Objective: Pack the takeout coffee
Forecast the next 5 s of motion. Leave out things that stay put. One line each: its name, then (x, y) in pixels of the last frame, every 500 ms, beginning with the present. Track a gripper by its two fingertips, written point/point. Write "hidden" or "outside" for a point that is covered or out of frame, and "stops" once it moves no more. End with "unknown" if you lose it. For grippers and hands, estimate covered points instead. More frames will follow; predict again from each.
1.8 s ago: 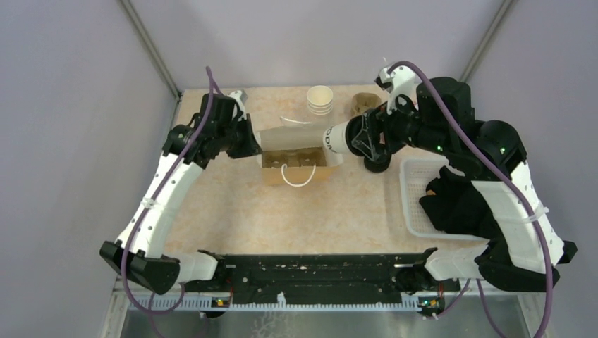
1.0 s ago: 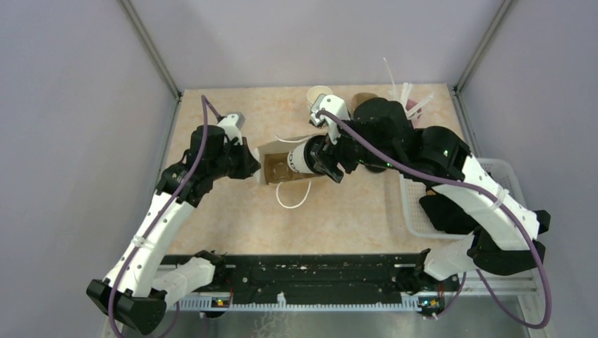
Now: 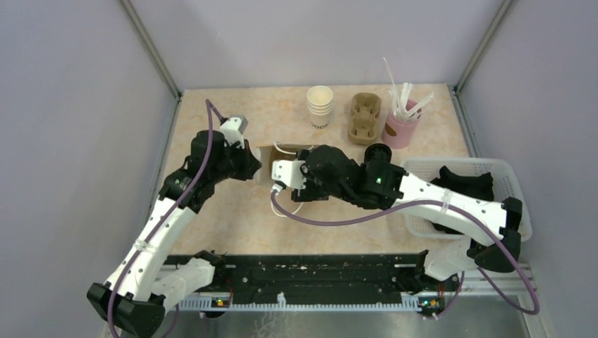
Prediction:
brown paper bag: (294, 166) (296, 175) (297, 177) (298, 176) (300, 174) (300, 172) (300, 171) (301, 171) (302, 178) (301, 186) (299, 185)
cardboard cup carrier: (294, 164) (298, 168) hidden hidden hidden hidden hidden hidden (300, 180) (301, 192) (300, 193)
robot's left gripper: (260, 164)/(260, 164) (258, 172)/(258, 172) (260, 179)/(260, 179) (264, 184)/(264, 184) (268, 183)/(268, 183) (265, 180)/(265, 180) (264, 182)/(264, 182) (265, 177)/(265, 177) (271, 179)/(271, 179) (264, 177)/(264, 177) (260, 173)/(260, 173)
robot's right gripper: (309, 181)/(312, 158) (300, 194)/(300, 173) (305, 188)/(306, 167) (317, 184)/(317, 164) (319, 173)/(320, 153) (315, 172)/(317, 153) (312, 172)/(312, 154) (311, 172)/(310, 153) (313, 190)/(312, 170) (309, 206)/(309, 186) (303, 208)/(303, 188)

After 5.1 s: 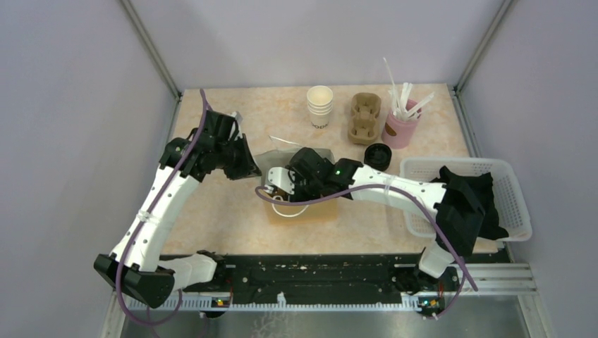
brown paper bag: (299, 185) (299, 186) (299, 186) (300, 187) (300, 187) (299, 184) (299, 176) (296, 162) (295, 157) (292, 154) (290, 157)
white coffee cup with black lid: hidden hidden hidden hidden hidden (316, 187) (314, 179) (308, 161) (303, 155) stops
cardboard cup carrier: (300, 193) (300, 193) (300, 193) (300, 194) (300, 194) (300, 190) (298, 182) (291, 160) (289, 154) (287, 158) (286, 160)
robot's left gripper: (260, 173)/(260, 173) (258, 172)/(258, 172) (258, 172)/(258, 172) (260, 171)/(260, 171) (261, 169)/(261, 169) (260, 165)/(260, 165) (261, 156)/(261, 156) (260, 142)/(260, 142) (259, 142)/(259, 142) (258, 152)/(258, 152) (257, 159)/(257, 159)
robot's right gripper: (301, 207)/(301, 188) (301, 206)/(302, 186) (301, 205)/(303, 185) (307, 205)/(310, 185) (306, 199)/(312, 170) (298, 180)/(315, 150) (323, 164)/(355, 152) (324, 163)/(349, 159) (321, 160)/(344, 153) (294, 161)/(313, 154) (299, 154)/(314, 150)

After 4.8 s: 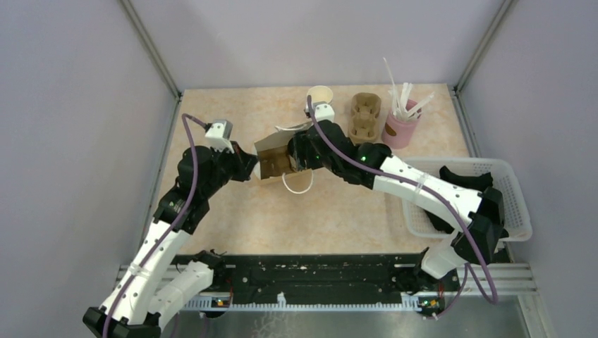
robot's right gripper: (296, 155)/(314, 150) (300, 166)/(314, 162) (297, 164)/(314, 159) (293, 158)/(317, 151) (301, 165)/(319, 159) (301, 162)/(324, 155) (303, 160)/(318, 155) (301, 153)/(319, 148) (298, 151)/(323, 148) (297, 150)/(322, 151) (302, 151)/(322, 151)

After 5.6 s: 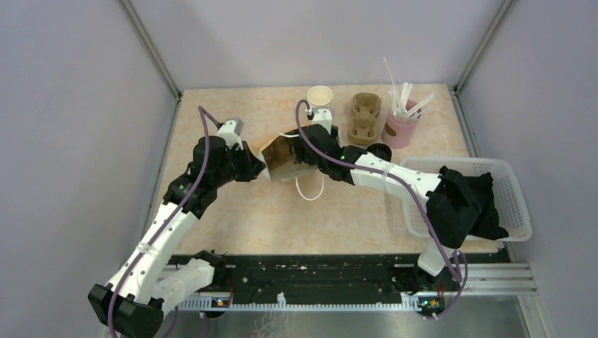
robot's left gripper: (264, 164)/(264, 164) (264, 166)/(264, 166) (263, 167)/(263, 167) (267, 170)/(267, 170) (276, 182)/(276, 182) (280, 177)/(280, 177) stops
robot's right gripper: (298, 151)/(322, 148) (290, 153)/(310, 149) (299, 153)/(321, 149) (296, 150)/(318, 149) (306, 164)/(325, 165) (304, 148)/(326, 154) (303, 153)/(326, 154) (297, 153)/(320, 151) (302, 151)/(314, 148) (305, 147)/(315, 144) (301, 145)/(310, 143)

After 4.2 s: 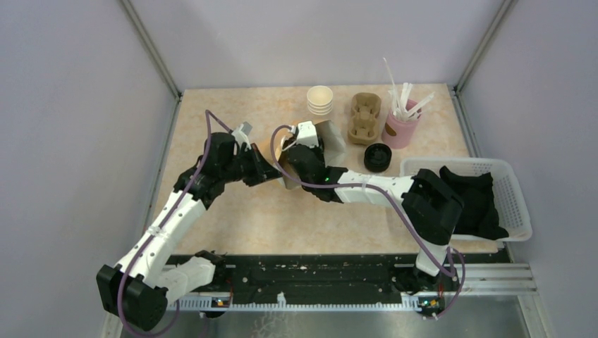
robot's right gripper: (302, 151)/(312, 148) (305, 145)/(314, 143) (299, 145)/(308, 143) (301, 151)/(310, 148) (301, 154)/(309, 150) (287, 156)/(305, 147) (291, 171)/(314, 160) (313, 167)/(335, 160) (312, 166)/(331, 161) (305, 163)/(326, 158) (299, 158)/(316, 154)

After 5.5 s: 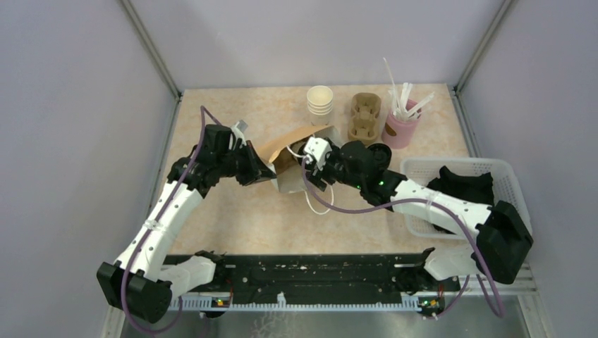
brown paper bag: (298, 159) (295, 158) (293, 155) (297, 150) (297, 149) (297, 150) (299, 152) (296, 153) (288, 152) stops
white coffee cup with black lid: (306, 152) hidden hidden (299, 142) (299, 145) (299, 148) (303, 152) (302, 150) (294, 144) stops
robot's left gripper: (275, 175)/(275, 175) (276, 175)/(276, 175) (277, 176)/(277, 176) (273, 172)/(273, 172) (271, 172)/(271, 172) (270, 173)/(270, 173) (266, 170)/(266, 170) (267, 163)/(267, 163) (267, 163)/(267, 163) (259, 166)/(267, 159) (246, 166)/(264, 155)
robot's right gripper: (306, 173)/(316, 153) (311, 179)/(311, 156) (307, 170)/(308, 149) (320, 184)/(330, 156) (326, 159)/(350, 148) (328, 138)/(343, 136) (328, 139)/(330, 138) (339, 145)/(340, 144) (336, 146)/(340, 146) (371, 102)/(383, 103) (395, 94)/(413, 96)

